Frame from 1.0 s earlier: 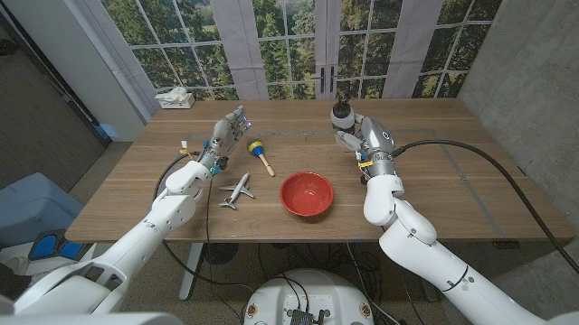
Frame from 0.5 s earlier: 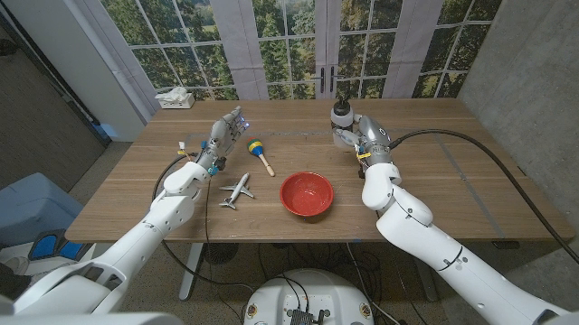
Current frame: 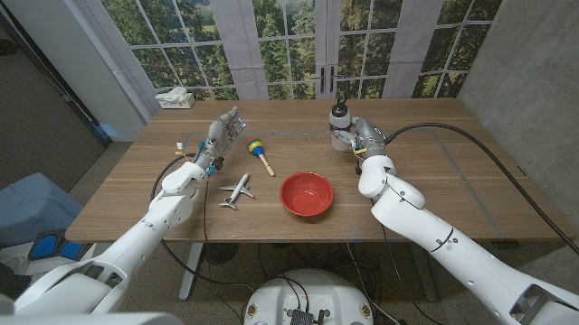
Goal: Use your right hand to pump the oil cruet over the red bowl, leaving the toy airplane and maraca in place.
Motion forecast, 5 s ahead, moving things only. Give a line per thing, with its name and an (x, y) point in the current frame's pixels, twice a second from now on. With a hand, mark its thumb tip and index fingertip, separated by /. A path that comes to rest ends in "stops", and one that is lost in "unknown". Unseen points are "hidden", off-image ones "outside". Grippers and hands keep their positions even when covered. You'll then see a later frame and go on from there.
oil cruet with black pump: (341, 126) (340, 130) (341, 135) (344, 137) (346, 140) stops
right robot hand: (333, 133)/(344, 120) (332, 136)/(344, 125) (334, 139)/(346, 130) (336, 142)/(348, 133) (339, 143)/(351, 135) (341, 144)/(354, 136) (341, 145)/(355, 137) (337, 146)/(352, 136) (337, 144)/(349, 132) (345, 133)/(350, 122) (353, 123)/(351, 112)

